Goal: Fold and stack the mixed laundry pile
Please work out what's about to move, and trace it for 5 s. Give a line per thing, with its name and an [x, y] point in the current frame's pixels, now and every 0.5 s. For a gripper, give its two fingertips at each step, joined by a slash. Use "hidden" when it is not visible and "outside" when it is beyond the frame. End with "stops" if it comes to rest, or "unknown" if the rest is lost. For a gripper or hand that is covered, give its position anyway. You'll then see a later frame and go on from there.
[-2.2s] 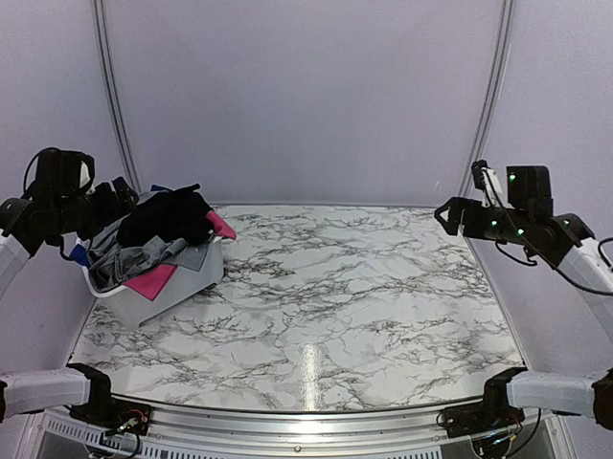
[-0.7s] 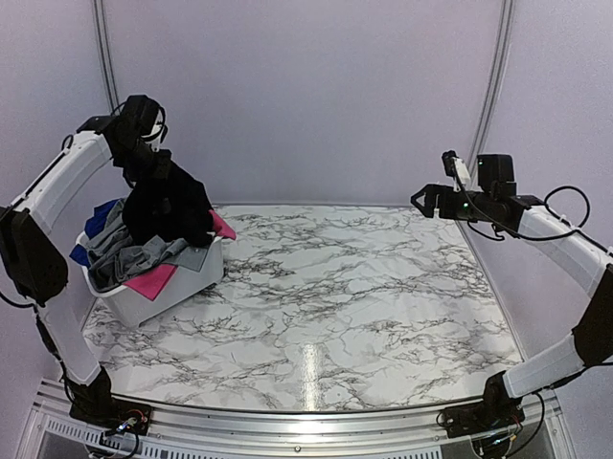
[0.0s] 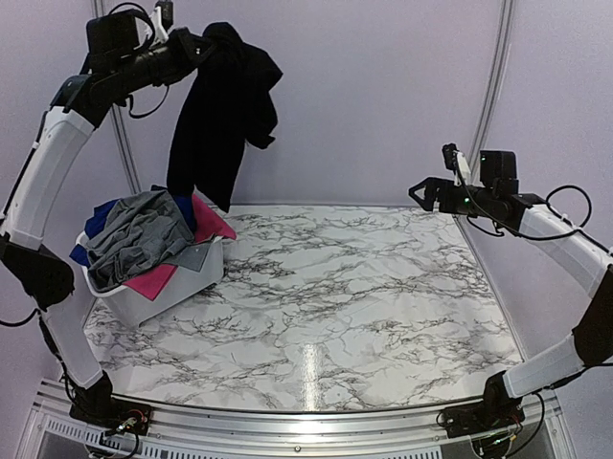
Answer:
black t-shirt: [221, 110] [333, 197] [352, 282] [352, 285] [349, 286] [363, 275] [379, 263] [396, 251] [451, 231] [466, 234] [394, 264]
robot's left gripper: [215, 47]/[216, 46] [343, 113]/[343, 113] [313, 233]/[343, 231] [289, 292]/[310, 296] [301, 295]/[305, 296] [295, 273]/[295, 273] [290, 263]/[316, 272] [287, 299]/[311, 307] [330, 244]/[362, 257] [286, 241]/[318, 247] [257, 234]/[290, 234]
robot's right gripper: [410, 192]/[436, 195] [427, 182]/[454, 186] [422, 210]/[449, 213] [393, 271]/[417, 272] [363, 298]/[381, 299] [402, 262]/[402, 262] [437, 187]/[437, 187] [451, 143]/[451, 143] [518, 77]/[518, 77] [453, 65]/[453, 65] [338, 161]/[363, 162]

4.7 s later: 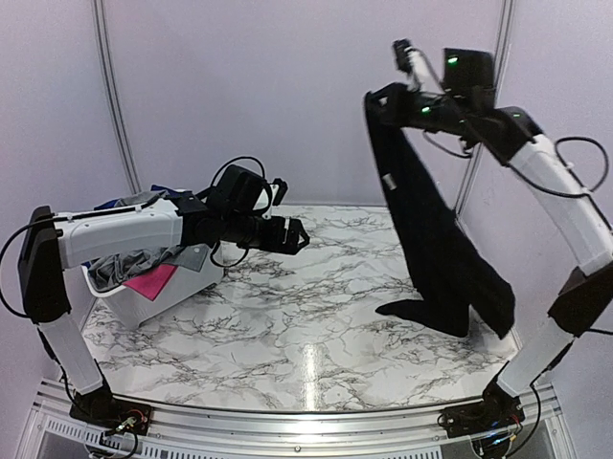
black t-shirt: [440, 244] [370, 275] [366, 278] [366, 278] [365, 277] [363, 160] [362, 231] [362, 283] stops
robot's left gripper: [274, 238]/[307, 241] [272, 238]/[304, 241] [271, 263]/[302, 266] [259, 256]/[292, 255] [256, 255]/[288, 254] [233, 238]/[266, 234] [232, 228]/[266, 225] [256, 254]/[286, 263] [282, 291]/[296, 299] [260, 227]/[266, 228] [267, 303]/[281, 318]
robot's right gripper: [364, 101]/[364, 101] [388, 164]/[410, 167] [346, 251]/[367, 246] [336, 258]/[365, 243] [337, 254]/[337, 254] [353, 98]/[353, 98] [437, 172]/[463, 172] [424, 240]/[449, 237] [402, 258]/[423, 256] [402, 248]/[423, 247] [417, 233]/[437, 235]

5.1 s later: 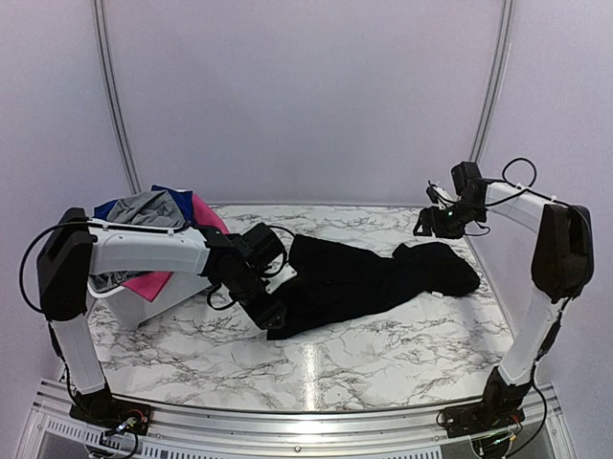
black t-shirt: [362, 283] [362, 283] [363, 282] [374, 259] [365, 227] [354, 195] [378, 188] [394, 186] [353, 217] [350, 114] [377, 222]
robot's left gripper: [267, 310]/[282, 326] [276, 322]/[288, 344] [281, 329]/[281, 329] [277, 291]/[277, 291] [261, 206]/[261, 206] [244, 132]/[244, 132] [279, 111]/[279, 111] [260, 59]/[260, 59] [262, 108]/[262, 108] [236, 47]/[236, 47] [269, 250]/[269, 250]
robot's right gripper: [415, 233]/[435, 235] [404, 237]/[423, 238] [389, 248]/[401, 246] [418, 199]/[418, 199] [462, 115]/[462, 115] [492, 76]/[492, 76] [531, 36]/[531, 36] [553, 25]/[553, 25] [465, 77]/[465, 77] [496, 12]/[496, 12] [455, 167]/[462, 169]

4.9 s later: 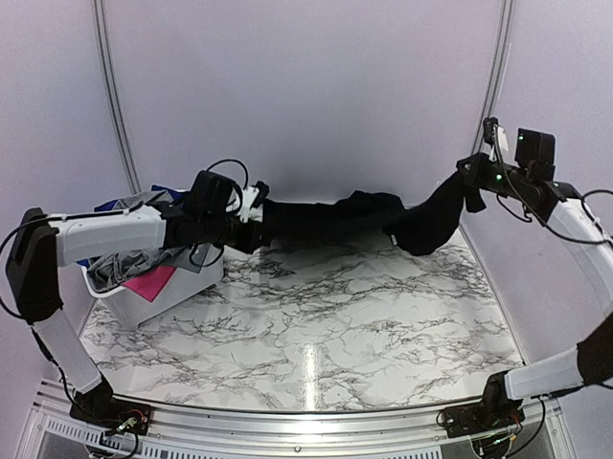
black t-shirt: [379, 217] [355, 261] [345, 279] [342, 287] [340, 295] stops
robot's left gripper: [269, 237]/[269, 237] [239, 253]/[255, 268] [262, 285]/[278, 295] [250, 302]/[263, 310] [236, 308]/[249, 319] [275, 274]/[289, 284] [269, 284]/[283, 294] [259, 286]/[274, 296] [249, 294]/[259, 300] stops
robot's right gripper: [457, 163]/[457, 163] [454, 165]/[474, 170] [413, 245]/[428, 249] [424, 300]/[438, 306] [428, 296]/[442, 306] [433, 252]/[441, 256] [439, 286]/[445, 288] [437, 287]/[440, 288] [465, 305]/[465, 305] [453, 297]/[462, 303] [439, 279]/[447, 282]

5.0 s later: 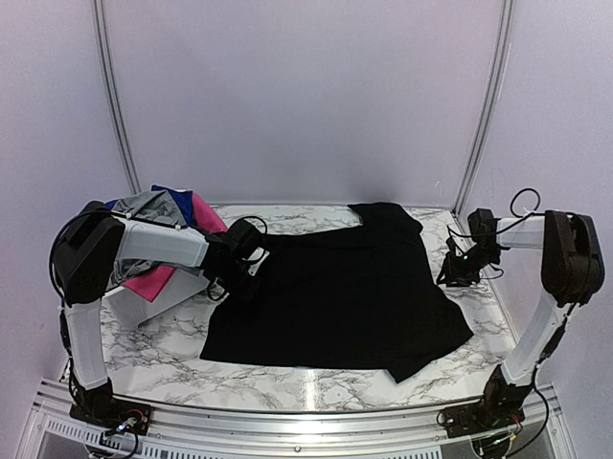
black t-shirt: [336, 297] [335, 297] [334, 296] [337, 296] [346, 301] [341, 306] stops
white laundry basket with clothes: [153, 263] [153, 263] [153, 263] [153, 263] [153, 263] [153, 263] [143, 258] [127, 254] stops
robot's left gripper: [248, 293]/[257, 298] [247, 292]/[257, 297] [246, 291]/[256, 296] [246, 292]/[246, 292] [246, 323]/[246, 323] [240, 279]/[256, 285] [230, 251]/[246, 253] [211, 222]/[233, 223] [226, 251]/[246, 255] [210, 267]/[232, 268] [212, 253]/[232, 250]
robot's right gripper: [437, 282]/[445, 284] [430, 286]/[440, 287] [433, 285]/[433, 285] [472, 302]/[472, 302] [486, 315]/[486, 315] [466, 247]/[482, 257] [406, 242]/[420, 247] [400, 250]/[413, 255] [404, 272]/[416, 276] [409, 235]/[422, 239] [399, 228]/[413, 230]

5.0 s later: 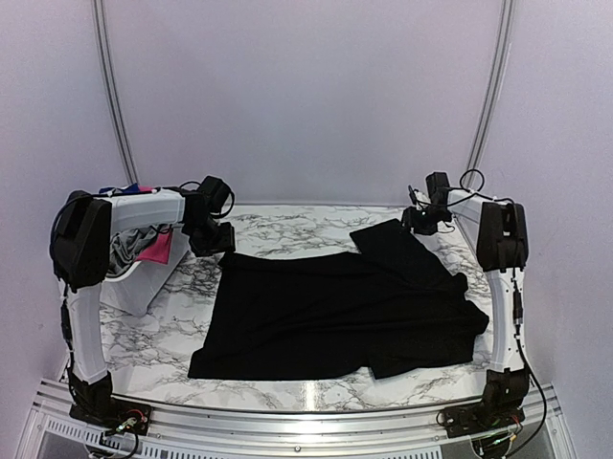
black t-shirt: [342, 309] [342, 309] [342, 309] [340, 306] [335, 296] [329, 287] [329, 287] [328, 287] [321, 275] [318, 271] [318, 271]
robot's left gripper: [212, 253]/[232, 250] [212, 266]/[231, 263] [218, 265]/[224, 264] [220, 256]/[220, 256] [228, 202]/[228, 202] [219, 205]/[223, 205] [212, 212]/[245, 211] [221, 263]/[252, 267] [212, 240]/[241, 242] [211, 257]/[247, 261] [248, 288]/[282, 296]
robot's right gripper: [399, 229]/[412, 232] [395, 232]/[406, 233] [400, 232]/[400, 232] [410, 218]/[410, 218] [429, 194]/[429, 194] [413, 187]/[422, 190] [423, 179]/[443, 187] [409, 250]/[427, 257] [403, 222]/[420, 228] [410, 258]/[426, 263] [403, 305]/[419, 306]

